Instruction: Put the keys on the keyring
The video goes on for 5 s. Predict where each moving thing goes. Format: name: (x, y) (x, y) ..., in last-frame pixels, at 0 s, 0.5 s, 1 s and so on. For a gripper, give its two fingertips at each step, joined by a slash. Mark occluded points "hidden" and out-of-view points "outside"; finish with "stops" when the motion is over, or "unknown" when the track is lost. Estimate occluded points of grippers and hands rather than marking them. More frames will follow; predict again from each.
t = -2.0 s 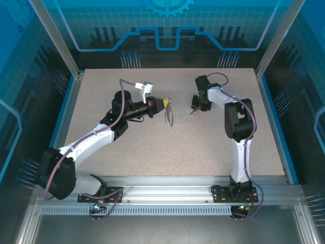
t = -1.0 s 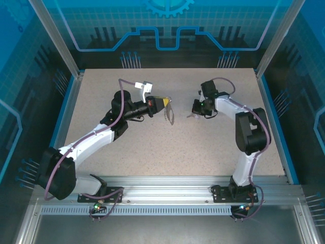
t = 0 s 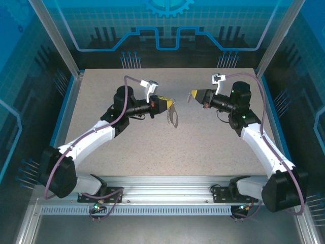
keyring with metal organizer plate: (173, 113) (177, 115) (177, 116) (178, 116) (178, 116) (178, 115) (179, 115) (178, 114) (178, 107) (177, 102) (178, 102)
key with purple tag: (190, 97) (183, 106) (181, 106) (180, 107) (180, 106) (180, 106) (182, 108) (182, 108) (180, 102) (178, 97) (178, 96)
robot's left gripper: (171, 102)/(172, 102) (176, 103)/(177, 103) (178, 105)/(178, 105) (178, 106)/(178, 106) (177, 105)/(178, 105) (177, 104)/(177, 105) (178, 104)/(178, 104) (178, 102)/(178, 102) (171, 92)/(171, 93) (174, 90)/(175, 90) (175, 89)/(175, 89)
robot's right gripper: (193, 92)/(193, 92) (185, 101)/(185, 101) (184, 101)/(184, 100) (181, 101)/(181, 101) (181, 101)/(181, 100) (183, 101)/(184, 101) (185, 103)/(185, 103) (189, 104)/(189, 103) (188, 98)/(193, 97) (183, 87)/(188, 85) (178, 86)/(181, 85)

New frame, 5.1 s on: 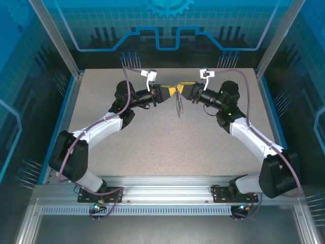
keyring with metal organizer plate: (179, 102) (176, 102) (174, 101) (173, 99) (172, 97) (172, 96) (172, 96) (172, 97) (172, 98) (173, 101) (172, 98)
robot's left gripper: (175, 89)/(175, 89) (175, 89)/(175, 89) (175, 89)/(175, 89) (165, 77)/(168, 81) (165, 71)/(168, 75) (168, 79)/(170, 81) (169, 80)/(171, 82) (172, 82)/(174, 84) (173, 84)/(174, 84) (174, 86)/(174, 86) (175, 83)/(175, 83)
robot's right gripper: (178, 86)/(180, 85) (177, 90)/(178, 89) (178, 89)/(178, 89) (180, 85)/(180, 85) (177, 84)/(177, 84) (176, 86)/(176, 85) (175, 85)/(175, 85) (175, 85)/(175, 85) (175, 85)/(175, 85) (176, 89)/(176, 89) (178, 93)/(179, 92)

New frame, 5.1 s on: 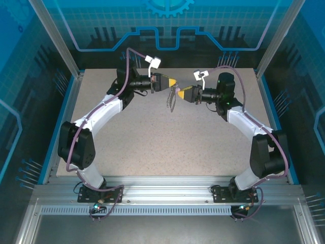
key with purple tag: (178, 91) (178, 91) (178, 91) (177, 91) (177, 91) (175, 93) (172, 94) (174, 90) stops
robot's right gripper: (178, 94)/(179, 93) (177, 95)/(178, 92) (178, 94)/(180, 91) (177, 93)/(179, 90) (177, 93)/(177, 93) (172, 96)/(172, 96) (171, 97)/(172, 96) (185, 98)/(188, 96) (183, 80)/(186, 80) (178, 79)/(180, 79) (175, 79)/(177, 79)

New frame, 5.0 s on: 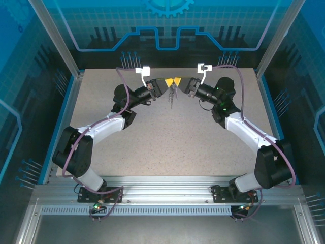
keyring with metal organizer plate: (172, 93) (172, 93) (173, 94) (176, 92) (178, 91) (177, 92) (176, 89) (175, 92) (175, 94) stops
robot's left gripper: (172, 80)/(172, 80) (172, 80)/(172, 80) (172, 80)/(172, 80) (167, 76)/(170, 77) (162, 75)/(172, 79) (146, 70)/(162, 71) (144, 68)/(160, 74) (154, 67)/(165, 73) (167, 76)/(168, 77) (168, 79)/(171, 81) (172, 83)/(174, 85)

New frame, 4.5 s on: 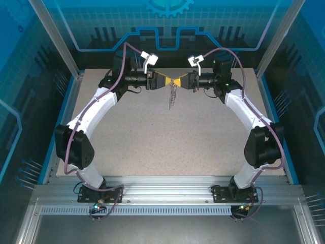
robot's right gripper: (174, 82)/(174, 82) (174, 82)/(174, 82) (174, 82)/(174, 82) (175, 82)/(175, 82) (182, 83)/(182, 81) (186, 87)/(188, 85) (178, 85)/(180, 83) (176, 86)/(177, 85) (175, 90)/(177, 88) (174, 90)/(175, 89) (173, 92)/(173, 92)

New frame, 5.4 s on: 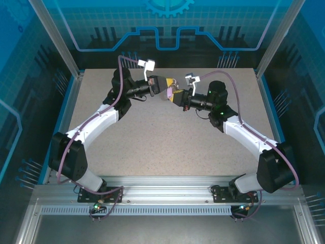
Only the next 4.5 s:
keyring with metal organizer plate: (169, 89) (168, 94) (170, 93) (170, 93) (171, 93) (172, 93) (173, 93) (174, 93) (175, 93) (176, 95)
key with purple tag: (170, 91) (173, 88) (174, 88) (174, 88) (174, 87) (174, 87) (175, 88) (176, 88) stops
robot's left gripper: (172, 81)/(172, 81) (171, 78)/(171, 78) (171, 78)/(171, 78) (171, 77)/(171, 78) (171, 77)/(171, 77) (171, 77)/(171, 77) (167, 73)/(171, 75) (168, 75)/(172, 77) (170, 80)/(173, 81) (172, 80)/(174, 82)
robot's right gripper: (168, 95)/(169, 95) (180, 101)/(183, 99) (184, 80)/(187, 79) (176, 77)/(178, 76) (175, 78)/(176, 77) (175, 78)/(175, 78) (180, 75)/(180, 75) (179, 78)/(179, 78) (179, 80)/(179, 80) (178, 81)/(178, 81)

